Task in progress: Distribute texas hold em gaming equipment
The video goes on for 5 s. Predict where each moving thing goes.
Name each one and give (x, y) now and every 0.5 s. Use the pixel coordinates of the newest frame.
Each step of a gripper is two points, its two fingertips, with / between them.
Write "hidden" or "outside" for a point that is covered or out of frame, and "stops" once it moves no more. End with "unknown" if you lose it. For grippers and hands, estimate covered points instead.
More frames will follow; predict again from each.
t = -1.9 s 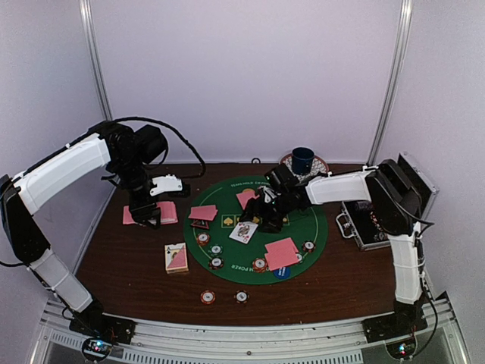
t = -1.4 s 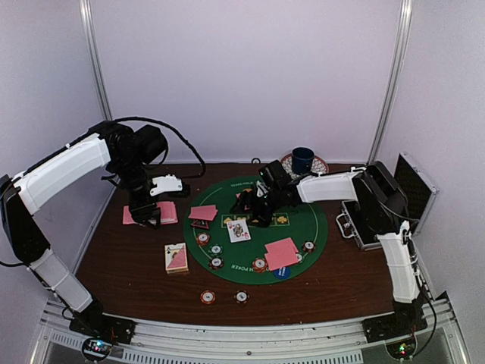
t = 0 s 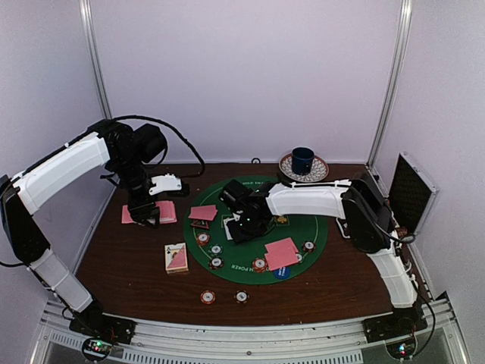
robot's right gripper: (236, 240)/(248, 235) (231, 235)/(249, 232) (195, 190)/(211, 207) (176, 203)/(187, 224) (164, 203)/(173, 225) (151, 205)/(158, 228) (146, 211)/(154, 231) (152, 213)/(162, 229) (159, 212)/(168, 226) (166, 210)/(175, 224) (164, 206)/(173, 223)

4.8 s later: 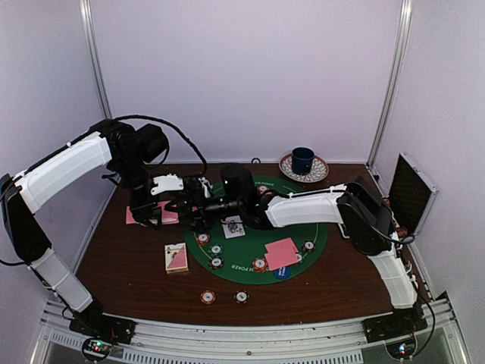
black-suit number card: hidden hidden (164, 211) (166, 210) (168, 211) (170, 212) (172, 213) (176, 211) (177, 212) (175, 212) (191, 206)
robot's right gripper: (167, 208)/(176, 223) (151, 207)/(158, 225) (154, 211)/(164, 224) (160, 211)/(170, 223) (169, 206)/(177, 221) (178, 197)/(183, 209) (179, 209)/(182, 214) (185, 209)/(185, 212) (185, 204)/(187, 210) (182, 201)/(183, 208) (189, 205)/(189, 205)

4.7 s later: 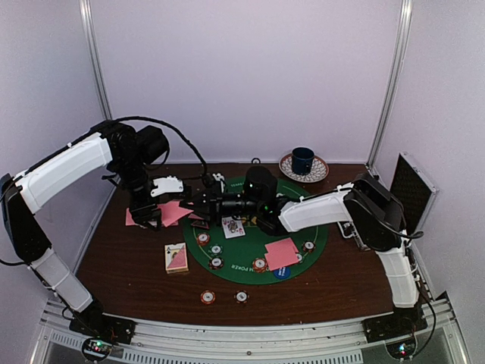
black-suit number card: (174, 212) (206, 200) (239, 208) (259, 212) hidden hidden hidden hidden hidden (247, 224) (247, 224)
robot's right gripper: (181, 205)/(181, 205) (212, 196)/(212, 197) (251, 200)/(251, 200) (254, 195)/(254, 195) (245, 215)/(245, 215) (246, 220)/(246, 220) (240, 232)/(249, 207) (239, 229)/(254, 203) (259, 211)/(280, 201) (257, 219)/(278, 217) (251, 215)/(271, 215)

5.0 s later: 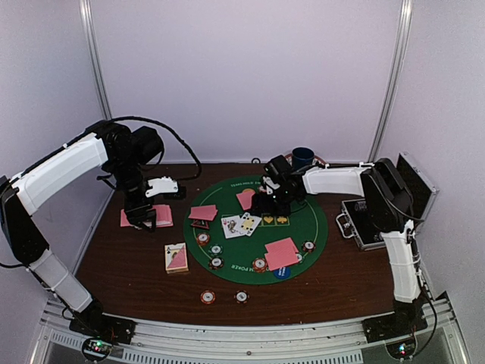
robot's right gripper: (250, 215)/(270, 215) (247, 211)/(267, 212) (206, 200)/(224, 210) (180, 209)/(193, 226) (165, 205)/(174, 226) (152, 206)/(160, 227) (146, 210)/(153, 230) (155, 212)/(163, 227) (162, 210)/(170, 224) (150, 208)/(157, 226) (153, 211)/(161, 225)

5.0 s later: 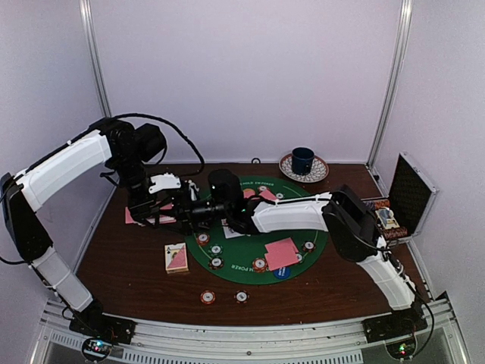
red-suit number card: hidden (165, 208) (169, 208) (169, 208) (170, 206) (179, 204) (217, 201) (262, 207) hidden hidden hidden
robot's right gripper: (154, 211)/(162, 225) (163, 208)/(170, 221) (171, 198)/(177, 212) (177, 204)/(180, 212) (180, 203)/(180, 205) (190, 199)/(190, 199) (225, 192)/(225, 192) (266, 202)/(266, 202) (262, 214)/(262, 214) (253, 226)/(255, 217) (252, 233)/(265, 205)

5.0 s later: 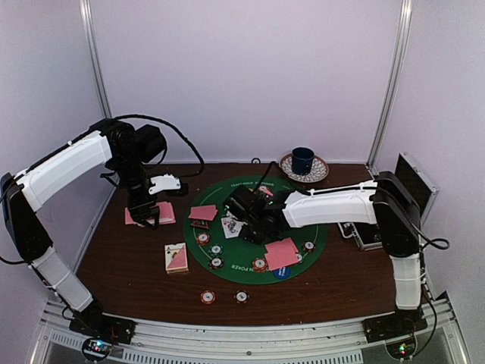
robot's right gripper: (252, 230)/(266, 202) (240, 176)/(269, 172) (197, 201)/(215, 214) (175, 212)/(191, 228) (166, 209)/(180, 228) (159, 210)/(169, 229) (162, 201)/(168, 221) (156, 200)/(162, 220) (149, 204)/(155, 222) (155, 206)/(160, 221) (163, 205)/(168, 218)

